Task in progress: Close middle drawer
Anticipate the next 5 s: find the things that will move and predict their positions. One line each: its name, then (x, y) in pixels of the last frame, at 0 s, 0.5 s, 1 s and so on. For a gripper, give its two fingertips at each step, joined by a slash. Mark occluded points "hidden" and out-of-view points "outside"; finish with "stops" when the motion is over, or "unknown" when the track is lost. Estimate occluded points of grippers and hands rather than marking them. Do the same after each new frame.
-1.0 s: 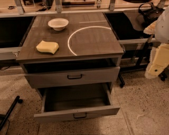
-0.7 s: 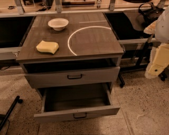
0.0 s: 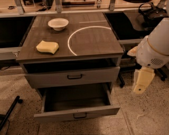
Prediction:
robot gripper: (128, 54)/(136, 94) (122, 62)/(130, 102) (116, 71)/(124, 111) (111, 79)/(119, 118) (107, 86)/(114, 124) (102, 92)/(110, 130) (99, 97)/(106, 133) (99, 101)/(107, 134) (101, 107)/(104, 130) (103, 114)/(105, 122) (105, 116)/(106, 118)

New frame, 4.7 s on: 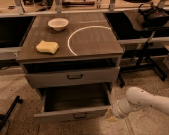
grey drawer with black handle: (77, 102) (77, 102) (77, 102) (77, 101) (76, 100) (76, 98) (76, 96) (76, 94) (76, 92) (75, 90) (75, 88)
robot gripper: (104, 117)/(105, 119) (105, 116)/(106, 118) (105, 115)/(107, 117) (106, 113)/(107, 116) (105, 112)/(106, 114) (104, 110)/(105, 112) (102, 109)/(103, 111) (103, 107)/(103, 109) (103, 104)/(104, 106) (102, 100)/(103, 103) (101, 98)/(102, 100)

